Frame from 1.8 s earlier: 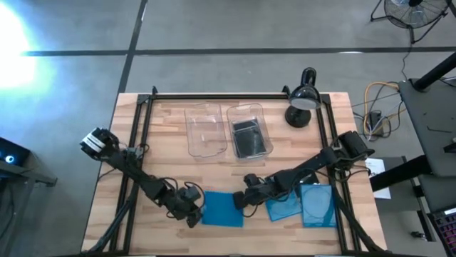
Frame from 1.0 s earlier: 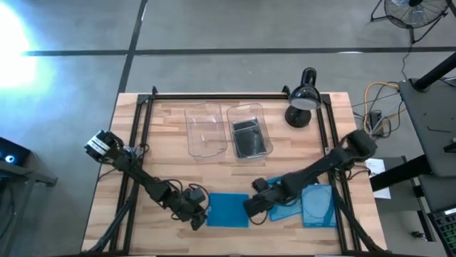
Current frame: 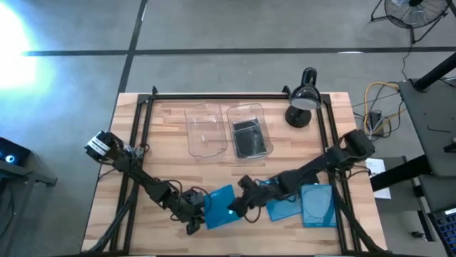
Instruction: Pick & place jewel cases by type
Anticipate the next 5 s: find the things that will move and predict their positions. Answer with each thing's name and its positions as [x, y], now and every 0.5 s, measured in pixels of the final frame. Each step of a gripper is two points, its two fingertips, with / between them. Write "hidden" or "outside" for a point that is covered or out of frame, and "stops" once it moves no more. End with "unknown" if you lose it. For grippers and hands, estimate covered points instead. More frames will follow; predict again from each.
blue jewel case: [221, 207] [226, 210] [225, 195] [224, 182] [220, 181] [218, 177] [218, 176] [219, 177] [216, 164] [213, 147] [210, 130]
robot's left gripper: [204, 215]/[205, 220] [206, 215]/[207, 220] [194, 208]/[196, 212] [192, 180]/[191, 179] [196, 172]/[195, 173] [192, 170]/[190, 171] [198, 169]/[196, 171] [203, 173]/[203, 173] [194, 146]/[194, 146] [194, 129]/[194, 129] [207, 123]/[207, 124]
robot's right gripper: [228, 208]/[233, 204] [229, 209]/[233, 207] [232, 195]/[232, 195] [232, 183]/[232, 183] [228, 178]/[228, 178] [228, 176]/[228, 176] [226, 175]/[226, 175] [229, 178]/[230, 178] [246, 169]/[251, 166] [256, 161]/[262, 157] [256, 163]/[262, 159]

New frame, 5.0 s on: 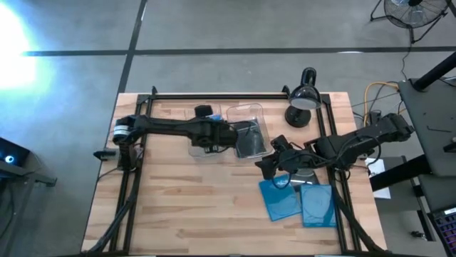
blue jewel case: [280, 198] [280, 198] [280, 198] [280, 198] [276, 199] [268, 202] [244, 211] [240, 214] [236, 218] [232, 197] [223, 145]
robot's left gripper: [207, 123]/[207, 124] [212, 134]/[212, 136] [212, 118]/[212, 118] [212, 138]/[213, 146] [238, 162]/[239, 171] [211, 190]/[212, 199] [211, 207]/[215, 212] [223, 220]/[226, 226] [217, 216]/[221, 223] [223, 209]/[226, 216] [192, 181]/[195, 188]
robot's right gripper: [256, 163]/[262, 159] [257, 165]/[263, 160] [257, 167]/[263, 162] [260, 178]/[265, 173] [283, 216]/[289, 208] [262, 222]/[268, 214] [258, 213]/[264, 205] [249, 226]/[255, 222] [233, 210]/[239, 207] [236, 216]/[239, 214] [230, 155]/[230, 155]

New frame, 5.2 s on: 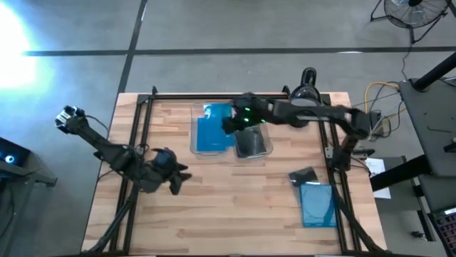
blue jewel case: [219, 125] [211, 130] [210, 133] stops
blue jewel case: [318, 206] [318, 206] [318, 206] [318, 206] [292, 198] [249, 185] [249, 185] [236, 185] [239, 192] [230, 167] [214, 140]
black jewel case: [306, 183] [306, 183] [306, 183] [306, 183] [300, 183] [291, 182] stops
robot's left gripper: [187, 168]/[190, 174] [182, 163]/[185, 168] [191, 173]/[193, 178] [202, 184]/[204, 189] [205, 191]/[208, 197] [216, 182]/[222, 187] [228, 193]/[232, 199] [222, 196]/[225, 202] [224, 197]/[227, 203] [196, 199]/[198, 208] [185, 184]/[189, 189]
robot's right gripper: [222, 131]/[222, 131] [213, 127]/[219, 125] [265, 172]/[268, 162] [312, 203]/[318, 194] [277, 211]/[285, 206] [255, 197]/[263, 192] [257, 198]/[266, 197] [242, 191]/[248, 190] [236, 199]/[241, 197] [238, 195]/[238, 195] [209, 132]/[212, 132]

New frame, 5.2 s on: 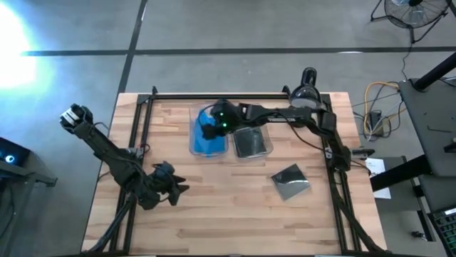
blue jewel case: [209, 134] [214, 144] [217, 149] stops
black jewel case: [291, 182] [291, 182] [291, 182] [291, 182] [291, 182] [257, 217] [239, 228] [230, 231] stops
clear plastic bin: [208, 131] [213, 139] [216, 143] stops
robot's left gripper: [185, 180]/[188, 186] [186, 176]/[190, 181] [194, 178]/[197, 183] [212, 200]/[215, 206] [219, 200]/[222, 206] [218, 201]/[223, 206] [234, 212]/[238, 217] [205, 221]/[210, 227] [212, 228]/[217, 232] [206, 231]/[210, 236] [206, 231]/[210, 236]
robot's right gripper: [203, 137]/[208, 136] [230, 158]/[238, 150] [238, 166]/[247, 157] [292, 176]/[304, 175] [303, 163]/[310, 166] [268, 175]/[274, 177] [274, 193]/[280, 191] [251, 225]/[258, 223] [238, 236]/[248, 233] [230, 224]/[237, 219] [252, 223]/[261, 218]

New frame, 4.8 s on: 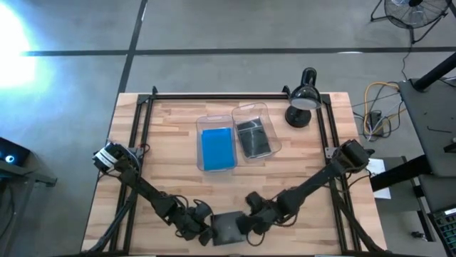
black jewel case: [229, 228] [231, 228] [237, 223] [239, 218] [239, 218] [238, 220] [236, 224] [231, 219] [235, 212] [234, 214] [228, 218]
robot's left gripper: [206, 230]/[210, 236] [212, 230]/[217, 234] [221, 221]/[225, 225] [225, 215]/[228, 221] [213, 208]/[218, 212] [212, 227]/[217, 232] [221, 222]/[225, 227] [218, 223]/[222, 229] [218, 223]/[222, 228] [224, 223]/[227, 229] [220, 224]/[223, 230]
robot's right gripper: [237, 223]/[246, 218] [243, 230]/[252, 225] [247, 234]/[255, 227] [251, 236]/[258, 229] [252, 230]/[259, 224] [248, 215]/[255, 209] [244, 225]/[250, 218] [233, 223]/[237, 215] [240, 208]/[247, 202] [238, 210]/[245, 205] [232, 216]/[236, 209]

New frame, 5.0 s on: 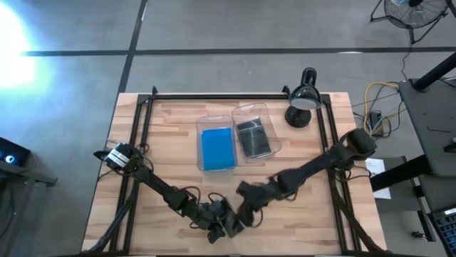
black jewel case: [228, 218] [238, 193] [248, 168] [256, 146] [252, 135] stops
robot's left gripper: [220, 224]/[223, 230] [220, 223]/[224, 229] [224, 222]/[226, 229] [205, 210]/[208, 218] [206, 207]/[209, 214] [212, 186]/[215, 192] [207, 159]/[204, 165] [186, 142]/[184, 148] [183, 146]/[181, 153] [182, 143]/[182, 150] [182, 143]/[182, 149]
robot's right gripper: [232, 216]/[236, 209] [230, 225]/[235, 219] [239, 218]/[239, 217] [261, 144]/[262, 144] [254, 140]/[260, 138] [272, 164]/[280, 155] [271, 173]/[275, 163] [283, 160]/[280, 151] [290, 158]/[288, 148] [288, 159]/[287, 149] [287, 154]/[288, 145]

